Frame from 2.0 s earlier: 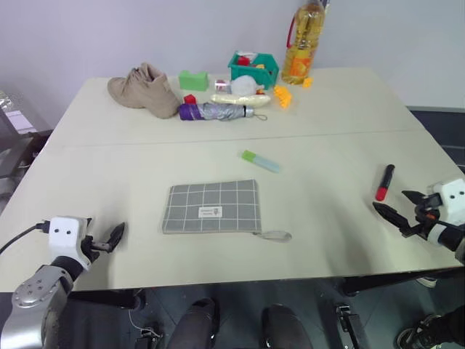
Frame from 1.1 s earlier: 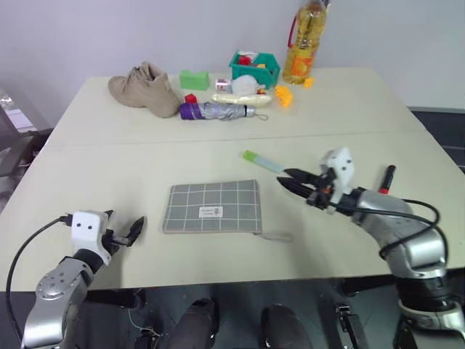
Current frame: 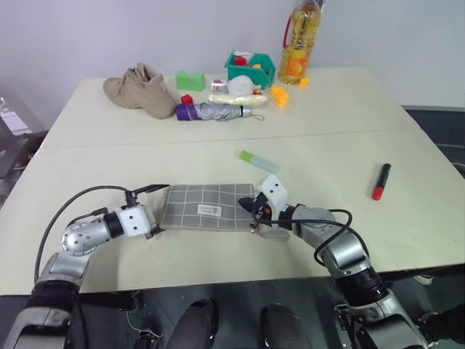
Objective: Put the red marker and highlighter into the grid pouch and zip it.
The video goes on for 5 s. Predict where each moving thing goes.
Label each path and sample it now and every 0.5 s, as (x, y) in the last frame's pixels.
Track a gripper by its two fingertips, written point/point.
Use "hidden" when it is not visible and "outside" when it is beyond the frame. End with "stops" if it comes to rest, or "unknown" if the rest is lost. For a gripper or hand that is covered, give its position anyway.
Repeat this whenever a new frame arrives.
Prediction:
gray grid pouch: (209, 208) (211, 205) (207, 179) (211, 175) (214, 174) (220, 173) (227, 169) (217, 164) (199, 158) (193, 156) (198, 154)
green-capped highlighter: (260, 161) (260, 161) (256, 161) (256, 161) (256, 161) (256, 161) (256, 161) (255, 161) (255, 160) (255, 156) (253, 152)
left gripper: (169, 185)/(170, 227) (188, 200)/(184, 206) (179, 187)/(178, 196) (182, 187)/(182, 196) (185, 188)/(185, 195) (195, 188)/(198, 194) (201, 186)/(204, 192) (191, 182)/(194, 188) (172, 176)/(176, 181) (165, 174)/(170, 179) (170, 172)/(174, 177)
right gripper: (238, 201)/(240, 199) (238, 201)/(240, 199) (263, 169)/(280, 155) (246, 181)/(263, 165) (243, 180)/(249, 175) (212, 189)/(214, 187) (196, 194)/(199, 192) (211, 192)/(218, 180) (243, 177)/(251, 167) (262, 170)/(269, 164) (262, 167)/(271, 156)

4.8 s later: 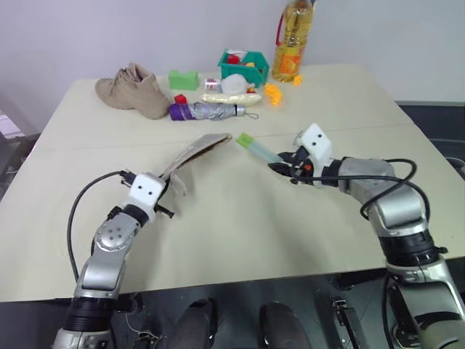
gray grid pouch: (195, 154) (203, 155) (204, 155) (208, 158) (217, 174) (222, 183) (227, 168) (240, 166) (241, 166) (238, 165) (235, 164)
green-capped highlighter: (259, 150) (243, 154) (243, 159) (243, 165) (241, 182) (236, 188) (237, 170) (251, 168) hidden hidden hidden
red and black marker: hidden (379, 180) (379, 180) (379, 180) (379, 180) hidden (384, 182) (384, 182) (349, 179) (305, 175) (262, 171)
left gripper: (166, 172)/(171, 177) (175, 172)/(179, 177) (175, 172)/(180, 177) (179, 173)/(183, 179) (194, 184)/(194, 190) (199, 190)/(198, 196) (203, 178)/(204, 185) (215, 176)/(216, 182) (215, 175)/(216, 181) (212, 174)/(213, 180) (209, 172)/(210, 179)
right gripper: (267, 165)/(278, 154) (253, 169)/(262, 158) (253, 174)/(262, 162) (252, 179)/(260, 168) (250, 193)/(256, 181) (256, 200)/(263, 176) (331, 181)/(352, 160) (366, 188)/(381, 180) (341, 186)/(350, 182) (304, 180)/(309, 176) (267, 174)/(269, 171)

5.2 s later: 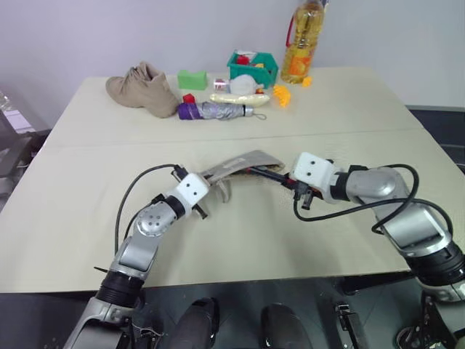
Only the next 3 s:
gray grid pouch: (240, 167) (251, 176) (251, 169) (256, 141) (257, 138) (252, 139) (238, 153)
red and black marker: (264, 173) (256, 182) (256, 174) (261, 139) (262, 136) (259, 135) hidden
left gripper: (214, 174)/(214, 181) (228, 181)/(228, 187) (227, 179)/(228, 185) (227, 156)/(232, 161) (226, 151)/(231, 156) (221, 153)/(226, 158) (206, 164)/(212, 166)
right gripper: (265, 175)/(267, 172) (251, 183)/(251, 180) (243, 177)/(248, 170) (243, 176)/(254, 163) (240, 171)/(249, 163) (248, 161)/(250, 159) (290, 143)/(292, 141)

